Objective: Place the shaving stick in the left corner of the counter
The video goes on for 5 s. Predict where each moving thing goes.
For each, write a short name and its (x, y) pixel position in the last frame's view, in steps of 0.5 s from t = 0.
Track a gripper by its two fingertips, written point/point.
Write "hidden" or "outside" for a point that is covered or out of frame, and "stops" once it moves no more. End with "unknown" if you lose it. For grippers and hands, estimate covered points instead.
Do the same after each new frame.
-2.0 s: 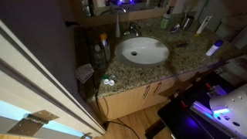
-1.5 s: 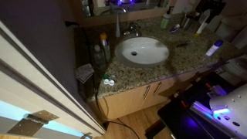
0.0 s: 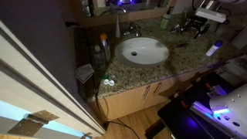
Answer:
dark shaving razor: (182, 45) (182, 45) (182, 45) (182, 45) (182, 45) (182, 45) (182, 43) (181, 37) (176, 35) (170, 35) (163, 35)
black robot gripper: (181, 34)/(195, 38) (180, 35)/(193, 40) (178, 37)/(191, 42) (178, 41)/(189, 46) (179, 42)/(187, 47) (179, 44)/(185, 47) (180, 43)/(183, 45) (179, 37)/(182, 38) (174, 35)/(177, 36) (169, 35)/(171, 36) (161, 34)/(163, 35)

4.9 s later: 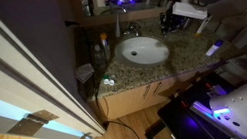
dark shaving razor: (165, 34) (147, 35) (140, 34) (127, 33) (122, 34) (116, 35) (112, 36) (111, 38) (110, 40) hidden hidden
black robot gripper: (164, 34)/(166, 35) (145, 35)/(147, 35) (138, 33)/(141, 34) (125, 33)/(128, 33) (120, 34)/(122, 34) (114, 35)/(116, 36) (110, 37)/(113, 37) (109, 39)/(111, 39) (108, 41)/(111, 42) (106, 42)/(112, 43) (102, 38)/(113, 40)

